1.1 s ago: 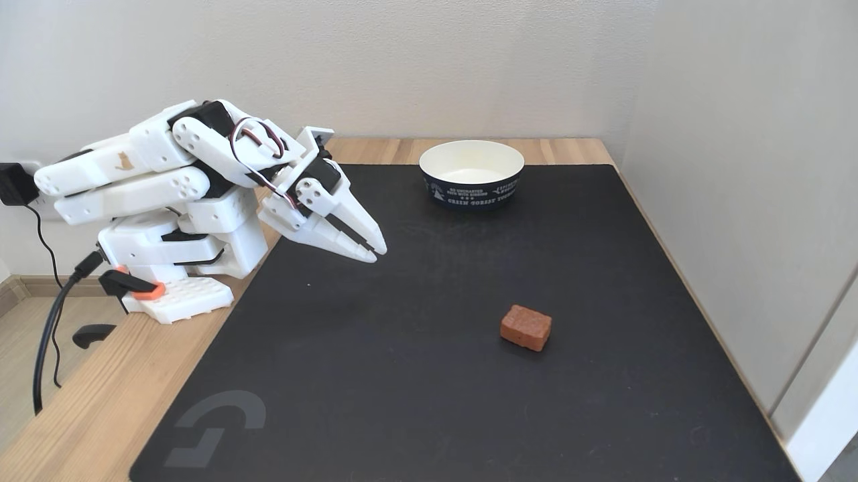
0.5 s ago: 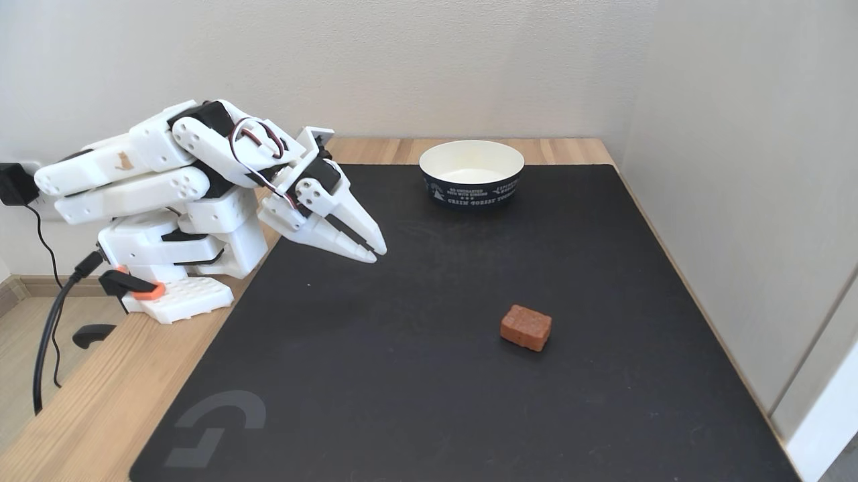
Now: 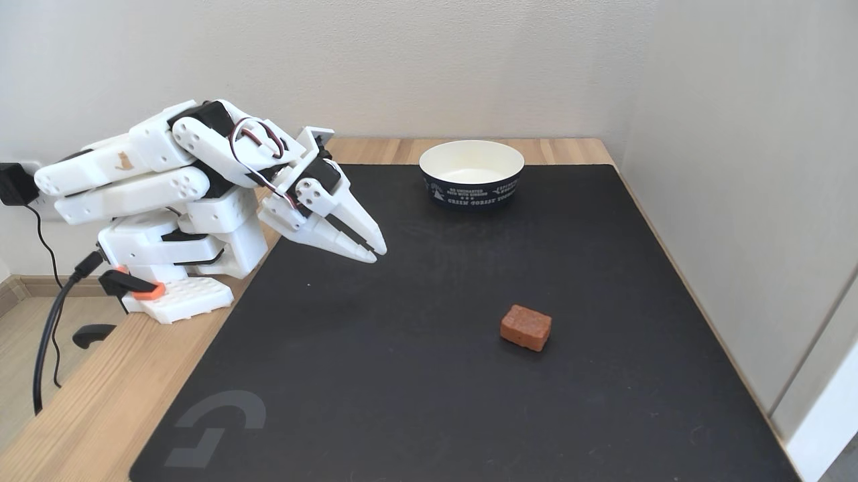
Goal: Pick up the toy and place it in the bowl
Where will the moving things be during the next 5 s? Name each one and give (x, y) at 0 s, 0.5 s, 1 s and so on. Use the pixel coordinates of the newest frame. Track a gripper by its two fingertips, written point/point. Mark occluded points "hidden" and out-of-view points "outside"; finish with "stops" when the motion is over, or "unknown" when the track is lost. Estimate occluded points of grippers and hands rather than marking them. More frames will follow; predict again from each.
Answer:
brown toy block: (526, 328) (526, 328) (526, 328) (526, 328) (526, 328) (526, 328) (526, 328) (526, 328) (509, 319) (535, 284) (537, 117)
gripper: (378, 255)/(378, 255) (378, 255)/(378, 255) (379, 255)/(417, 216) (374, 241)/(411, 205) (424, 195)/(483, 180) (447, 273)/(511, 301) (484, 319)/(550, 350) (482, 321)/(546, 352) (484, 324)/(502, 332) (508, 314)/(517, 317) (526, 116)/(533, 113)

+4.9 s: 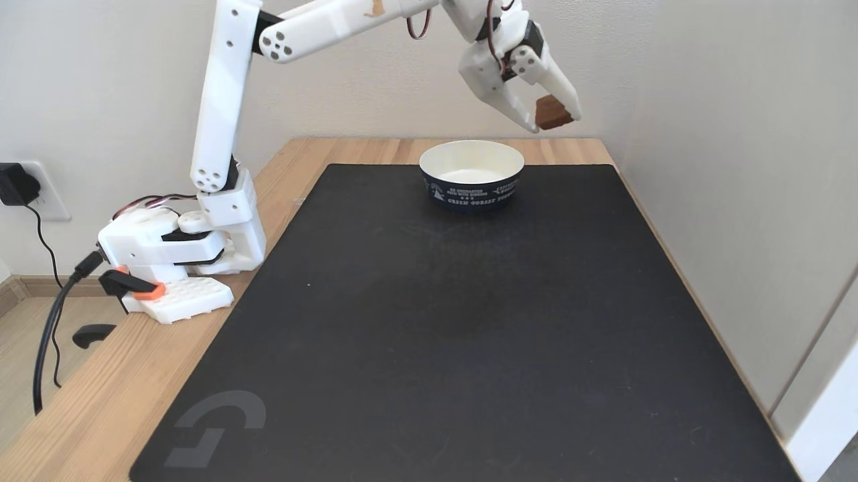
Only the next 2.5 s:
brown toy block: (554, 111) (471, 139) (504, 174) stops
gripper: (545, 131)/(553, 128) (464, 152)/(470, 150) (475, 130)/(500, 121) (451, 153)/(452, 153) (392, 239)/(392, 238) (384, 255)/(385, 255)

